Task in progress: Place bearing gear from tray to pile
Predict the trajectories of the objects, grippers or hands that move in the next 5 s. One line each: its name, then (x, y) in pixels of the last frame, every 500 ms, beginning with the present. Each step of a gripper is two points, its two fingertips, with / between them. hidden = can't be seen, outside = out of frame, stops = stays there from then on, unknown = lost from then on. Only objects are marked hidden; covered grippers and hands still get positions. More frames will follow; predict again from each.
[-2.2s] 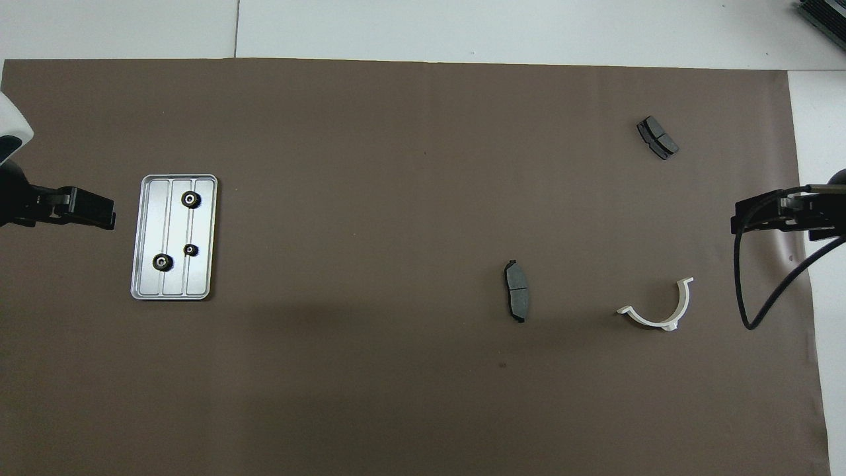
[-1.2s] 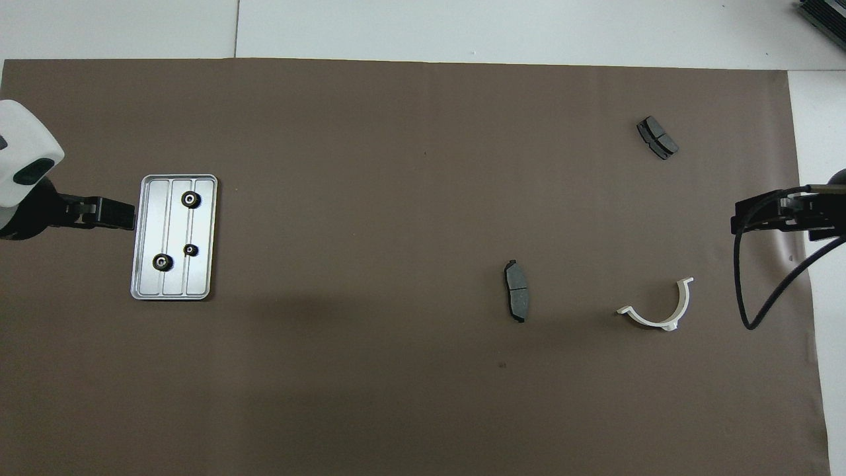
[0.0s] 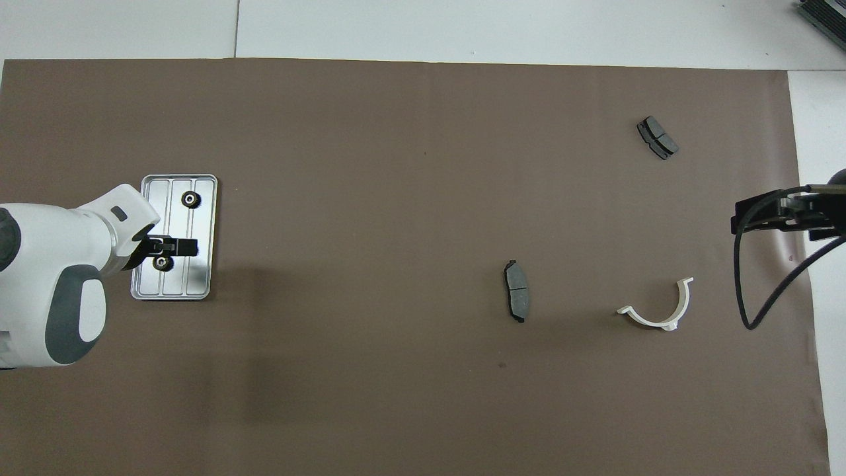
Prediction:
small black bearing gear: (192, 250) (192, 250) (192, 250) (192, 250) (186, 238) (226, 232) hidden hidden hidden (412, 235) (412, 235)
robot's left gripper: (191, 246)/(140, 244) (206, 245)/(160, 244) (202, 246)/(172, 245) (200, 250)/(180, 249) (195, 234)/(183, 233) (269, 233)/(256, 231) (361, 236)/(349, 235) (414, 233)/(401, 232) (412, 214)/(392, 213) (355, 191)/(308, 194) (258, 216)/(207, 219)
robot's right gripper: (810, 232)/(736, 226) (810, 232)/(736, 226) (810, 232)/(736, 226) (810, 232)/(736, 226) (810, 232)/(736, 226) (810, 232)/(736, 226) (810, 232)/(736, 226) (810, 232)/(736, 226) (812, 228)/(738, 222) (688, 197)/(625, 194) (510, 201)/(458, 197)

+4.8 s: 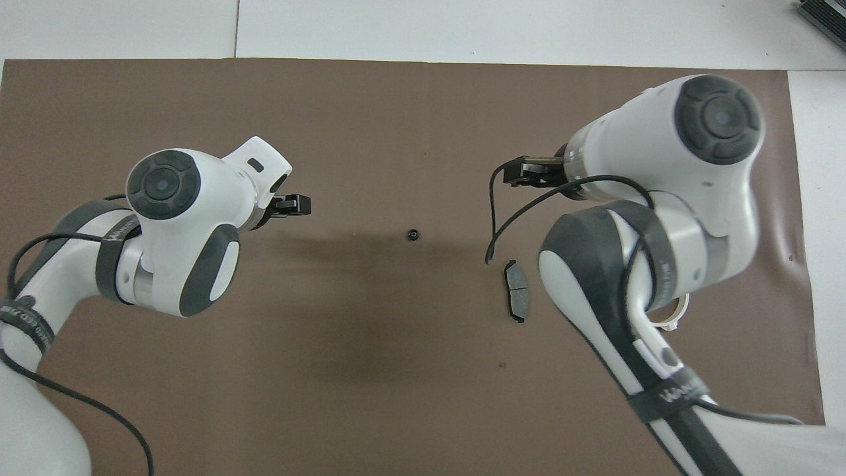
small black bearing gear: (412, 235) hidden hidden hidden hidden hidden hidden hidden hidden (572, 160) (572, 160)
large black bearing gear: hidden (163, 262) (163, 262) (163, 262) (163, 262) (163, 262) (163, 262) (161, 250) (198, 200) (284, 172) hidden
robot's left gripper: (294, 211)/(244, 214) (211, 220)/(160, 224) (184, 236)/(134, 240) (178, 252)/(142, 256) (178, 256)/(147, 260) (176, 256)/(146, 260) (175, 258)/(149, 261) (170, 255)/(153, 257) (203, 197)/(184, 197) (316, 169)/(299, 169) (385, 156)/(368, 158)
robot's right gripper: (568, 187)/(512, 182) (450, 211)/(402, 208) (438, 213)/(394, 212) (431, 226)/(402, 226) (428, 234)/(402, 234) (420, 234)/(409, 234) (434, 217)/(423, 218) (552, 154)/(540, 155) (584, 148)/(573, 147) (584, 162)/(564, 160) (598, 154)/(549, 153)

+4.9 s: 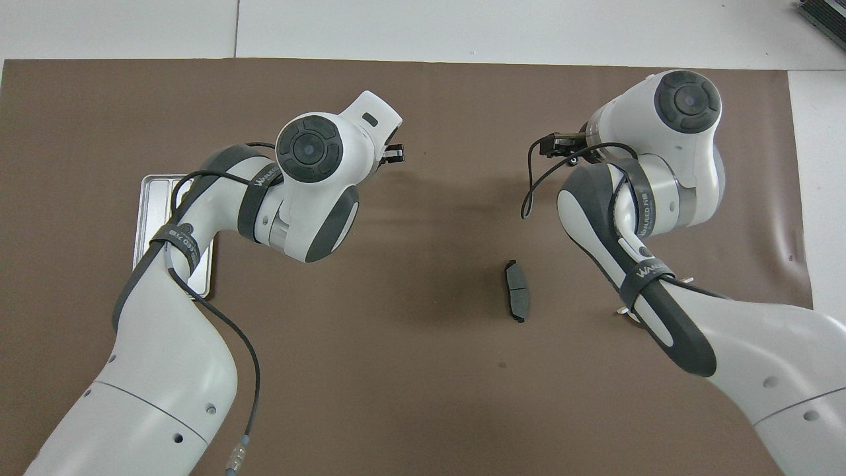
large black bearing gear: hidden (190, 200) (190, 200) hidden (190, 200) (190, 200) (190, 200) (190, 200) (190, 200) (183, 198) (219, 182)
robot's left gripper: (381, 158)/(364, 160) (412, 164)/(396, 166) (427, 160)/(395, 165) (363, 142)/(316, 149) (250, 167)/(199, 170) (194, 179)/(143, 181) (205, 193)/(160, 195) (199, 191)/(158, 194) (199, 193)/(173, 194) (194, 194)/(178, 195) (205, 173)/(187, 173)
robot's right gripper: (599, 154)/(551, 153) (571, 163)/(521, 161) (569, 163)/(519, 161) (516, 164)/(467, 166) (447, 165)/(402, 170) (444, 168)/(402, 176) (434, 168)/(408, 173) (428, 171)/(404, 175) (426, 172)/(403, 177) (426, 174)/(410, 177) (498, 147)/(480, 149)

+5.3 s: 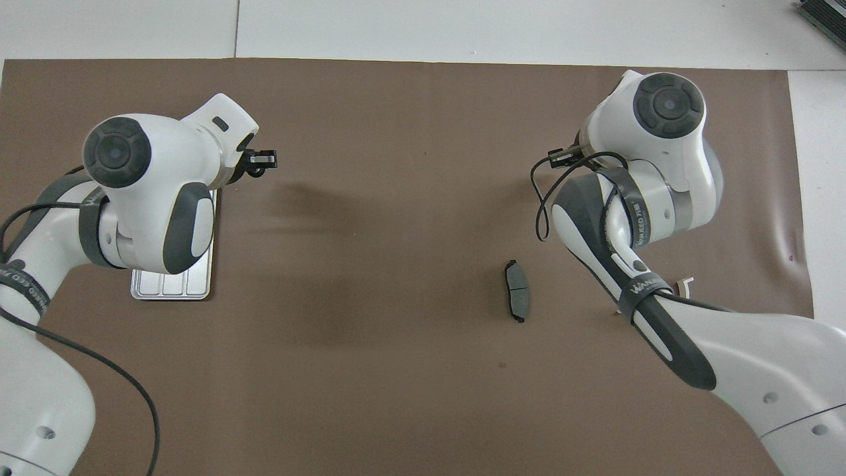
large black bearing gear: (255, 168) (342, 161) hidden hidden (420, 189) (420, 189) (420, 189) hidden hidden hidden hidden
robot's left gripper: (266, 162)/(248, 162) (358, 153)/(341, 154) (398, 156)/(381, 158) (421, 167)/(405, 169) (427, 175)/(401, 178) (404, 152)/(359, 161) (320, 171)/(269, 174) (216, 196)/(159, 191) (95, 204)/(26, 198) (71, 218)/outside (71, 221)/outside
robot's right gripper: (584, 155)/(566, 160) (637, 190)/(621, 195) (649, 191)/(623, 199) (635, 176)/(590, 187) (603, 178)/(557, 185) (571, 168)/(523, 172) (485, 172)/(439, 172) (446, 178)/(401, 182) (440, 182)/(411, 186) (435, 186)/(411, 189) (431, 188)/(414, 191)

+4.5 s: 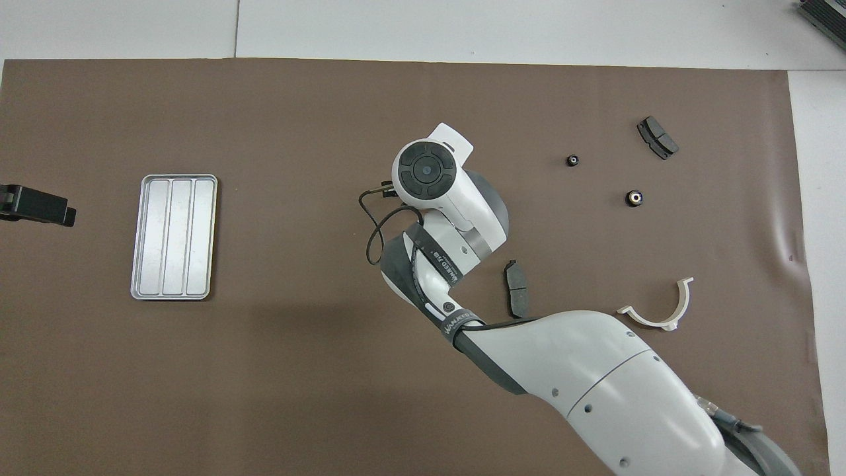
robot's right gripper: (435, 186)/(411, 190) (430, 188)/(414, 191) (452, 172)/(435, 174) (538, 161)/(519, 164) (608, 217)/(591, 221) (611, 241)/(593, 245) (628, 229)/(582, 230) (704, 197)/(644, 192) (820, 220)/(746, 210) (800, 220)/(727, 213) (810, 221)/(737, 216)

